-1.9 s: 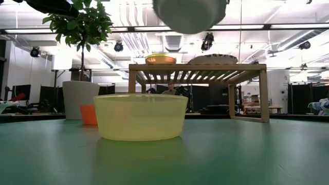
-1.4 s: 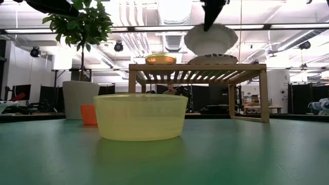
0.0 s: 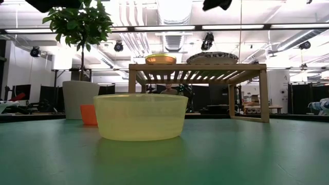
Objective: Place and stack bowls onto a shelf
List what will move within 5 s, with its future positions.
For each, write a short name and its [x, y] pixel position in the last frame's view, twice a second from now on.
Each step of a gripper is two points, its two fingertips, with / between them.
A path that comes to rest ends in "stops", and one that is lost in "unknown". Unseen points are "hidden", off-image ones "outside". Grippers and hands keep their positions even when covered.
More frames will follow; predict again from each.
white paper bowl with patterned rim: [3, 107] [3, 107] [3, 107] [3, 107] [4, 105] [9, 100] [38, 79] [155, 5] [188, 13] [205, 27] [208, 41]
robot's left gripper: [80, 5]/outside [80, 2]/outside [35, 21]/outside outside outside outside outside outside outside [205, 26]/[205, 26] [205, 34]/[206, 35]
robot's right gripper: [203, 5]/[203, 8] outside outside outside outside outside outside outside outside stops

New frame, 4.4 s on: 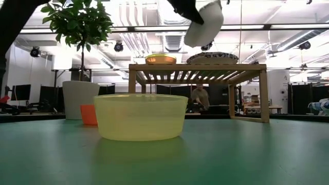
white paper bowl with patterned rim: [204, 24] [207, 38] [210, 45] [211, 46] [211, 46] [211, 47] [211, 49] [211, 50] [211, 52] [210, 54] [210, 55]
robot's left gripper: [203, 21]/[203, 21] [205, 34]/[206, 34] [204, 34]/[207, 36] [203, 20]/[205, 24] [204, 21]/[205, 21] [205, 25]/[205, 25] [206, 35]/[206, 35] [202, 37]/[202, 37] [214, 35]/[214, 35] [208, 33]/[208, 33] [211, 13]/[211, 13]

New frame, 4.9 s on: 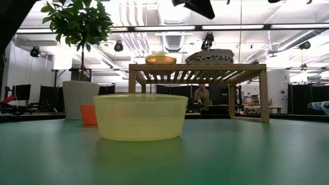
robot's left gripper: [211, 17]/[211, 17] [200, 14]/[200, 14] [179, 5]/[179, 5] [145, 7]/[145, 7] [143, 5]/[143, 5] [143, 6]/[143, 6] [142, 8]/[142, 8] [122, 40]/[122, 40] [91, 86]/[91, 86] [95, 98]/[91, 103] [94, 114]/[92, 118]
robot's right gripper: outside outside outside outside [231, 14]/[231, 15] [223, 32]/[223, 32] [221, 44]/[221, 44] [221, 28]/[221, 28] [222, 6]/[222, 6] [222, 13]/[221, 13] [220, 13]/[220, 13]

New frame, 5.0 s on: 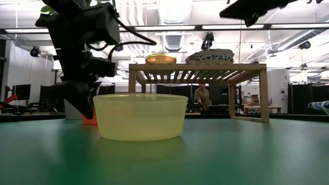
orange plastic bowl: [103, 114] [102, 100] [137, 43] [156, 35] [159, 49] [161, 56] stops
robot's left gripper: [94, 114]/[92, 118] [98, 100]/[98, 100] [147, 18]/[147, 18] [158, 38]/[158, 38] [161, 46]/[161, 46] [161, 45]/[162, 45] [155, 31]/[155, 27] [121, 55]/[112, 50] [108, 50]/[103, 47] [93, 25]/[91, 23] [91, 22]/[89, 20]
robot's right gripper: [220, 13]/[220, 13] [219, 4]/[219, 5] [219, 4]/[219, 4] [220, 4]/[220, 5] [220, 5]/[220, 6] [220, 5]/[220, 6] [220, 4]/[220, 5] [218, 3]/[217, 4] [226, 15]/[226, 16] [289, 44]/[289, 45] outside

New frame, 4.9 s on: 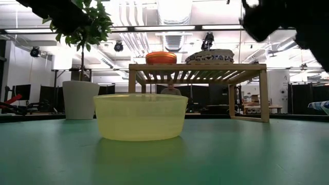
white paper bowl with patterned rim: [324, 107] [325, 107] [322, 101] [241, 42] [195, 5] [204, 27] [208, 44] [208, 52] [208, 55] stops
robot's left gripper: [91, 22]/[89, 20] [92, 24]/[90, 21] [92, 23]/[90, 21] [95, 21]/[93, 19] [96, 18]/[94, 16] [95, 19]/[94, 16] [95, 19]/[93, 16] [96, 21]/[94, 19] [107, 45]/[105, 42] [129, 75]/[128, 74] [133, 106]/[133, 109]
robot's right gripper: [327, 68]/outside outside outside outside outside [203, 18]/[203, 18] [207, 36]/[207, 35] [204, 21]/[206, 22] outside outside outside

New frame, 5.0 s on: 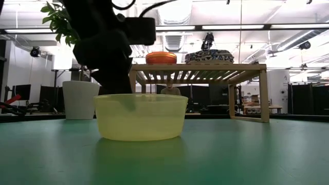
translucent yellow bowl: [141, 117] [132, 112] [154, 33] [157, 32] [158, 43] [160, 50] [161, 53] [161, 53] stops
robot's left gripper: [133, 106]/[133, 109] [133, 107]/[133, 107] [158, 27]/[158, 27] [150, 28]/[150, 28] [151, 42]/[151, 42] [153, 47]/[154, 47] [153, 43]/[155, 42] [152, 44]/[152, 44] [150, 51]/[150, 51] [154, 47]/[154, 47] outside
robot's right gripper: outside outside outside outside/[256, 3] outside/[256, 3] outside/[257, 4] outside/[257, 4] outside/[256, 5] outside/[256, 5] outside/[256, 5] outside

